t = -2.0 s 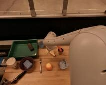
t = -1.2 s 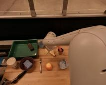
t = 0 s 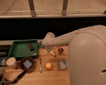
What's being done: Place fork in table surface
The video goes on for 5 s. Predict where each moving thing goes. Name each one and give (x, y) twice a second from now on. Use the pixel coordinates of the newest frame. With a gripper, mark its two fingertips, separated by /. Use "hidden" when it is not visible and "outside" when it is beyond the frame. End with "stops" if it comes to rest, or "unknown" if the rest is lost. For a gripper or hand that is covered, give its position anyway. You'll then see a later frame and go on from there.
metal fork: (41, 66) (41, 66) (41, 66) (41, 66) (41, 66) (41, 65) (42, 64) (43, 62) (46, 59) (48, 58) (48, 58)
red-yellow apple: (49, 66) (49, 66) (49, 66) (49, 66) (49, 66) (50, 66) (52, 64) stops
robot's right gripper: (46, 54)/(54, 48) (40, 61)/(47, 53) (34, 68)/(41, 58) (37, 68)/(44, 59) (39, 68)/(44, 62) (41, 65)/(42, 64) (41, 65)/(41, 65) (42, 63)/(43, 62) (47, 58)/(48, 58) stops

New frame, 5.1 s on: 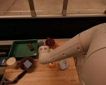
metal fork: (48, 58) (48, 57) (49, 53) (50, 54) (51, 54) (50, 55) (49, 56) (47, 57) (46, 58) (44, 58) (42, 59)
robot's right gripper: (48, 58)/(48, 57) (48, 57)/(48, 57) (49, 53)/(50, 53) (51, 52)/(51, 52) (51, 52)/(51, 52) (49, 54)/(50, 54) (48, 56)/(49, 55) (46, 57)/(47, 56) (45, 57)/(46, 57) (44, 58)/(46, 57) (37, 61)/(43, 54)

